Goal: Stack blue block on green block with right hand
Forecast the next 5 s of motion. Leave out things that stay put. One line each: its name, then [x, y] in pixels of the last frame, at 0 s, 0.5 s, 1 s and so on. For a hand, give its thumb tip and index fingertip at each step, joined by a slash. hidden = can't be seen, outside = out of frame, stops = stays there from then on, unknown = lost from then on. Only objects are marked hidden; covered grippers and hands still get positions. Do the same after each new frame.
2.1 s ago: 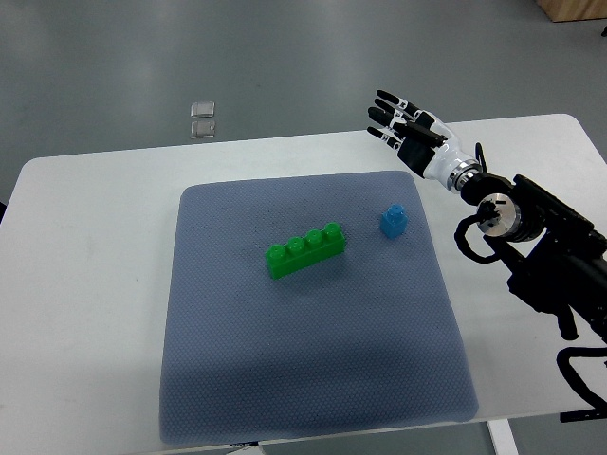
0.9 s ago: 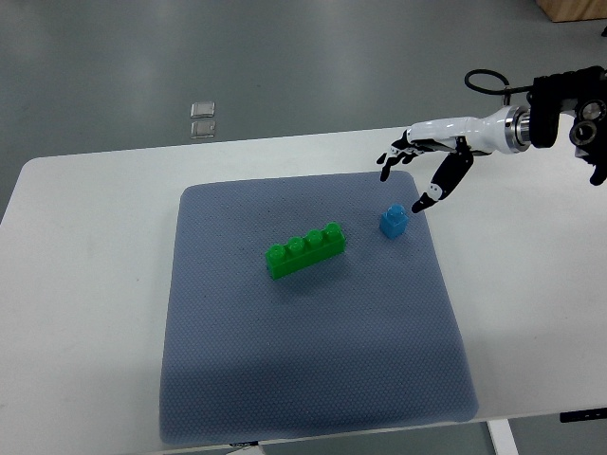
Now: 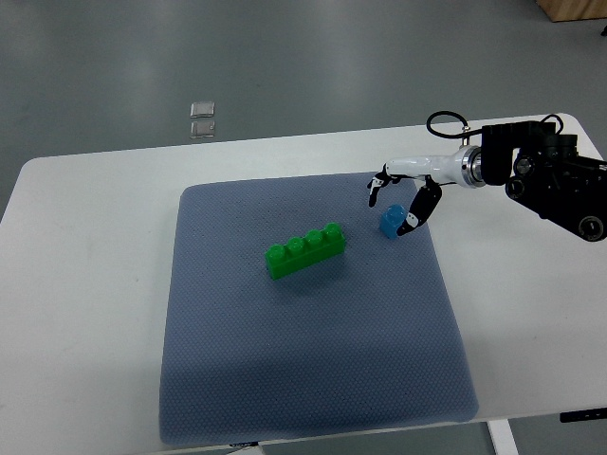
blue block: [394, 221] [394, 221] [394, 221] [393, 220] [395, 221] [404, 227] stops
right robot hand: [398, 233]/[371, 206] [401, 239]/[376, 213] [399, 228]/[378, 211] [394, 225]/[375, 213] [388, 228]/[370, 216] [390, 229]/[374, 221] [393, 238]/[372, 222] [401, 241]/[380, 226] [402, 236]/[382, 225] [403, 232]/[385, 223] [400, 228]/[387, 221]

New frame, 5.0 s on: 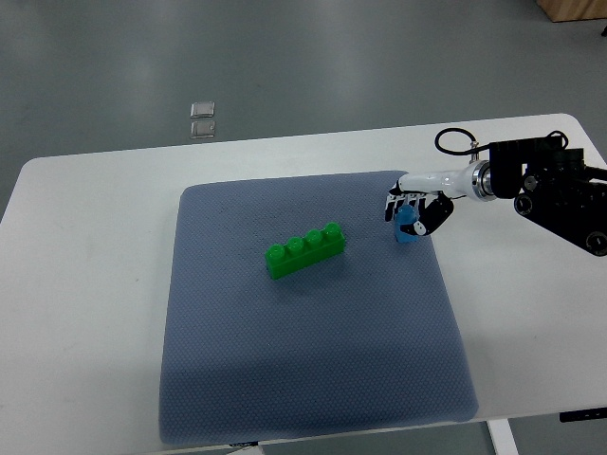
blue block: [407, 224] [371, 182] [342, 194] [314, 207] [318, 219] [318, 221] [316, 223] [314, 227] [315, 231] [312, 231] [309, 229]
right robot hand: [400, 227]/[387, 221] [366, 186]/[351, 177] [338, 199]/[322, 191] [310, 212]/[293, 204] [314, 225]/[297, 217] [313, 227]/[297, 219] [312, 230]/[295, 221] [310, 233]/[293, 225] [311, 238]/[294, 229] [308, 238]/[292, 229] [304, 236]/[289, 227]

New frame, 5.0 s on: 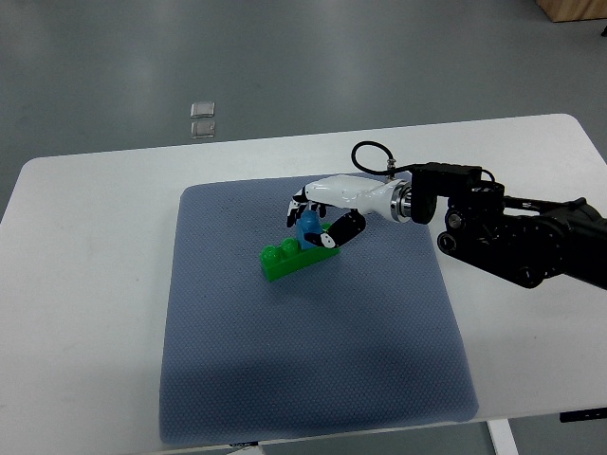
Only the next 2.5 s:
right robot hand: [304, 236]/[289, 227] [306, 238]/[290, 228] [311, 241]/[293, 229] [330, 219]/[306, 205] [360, 164]/[334, 154] [391, 109]/[362, 103]

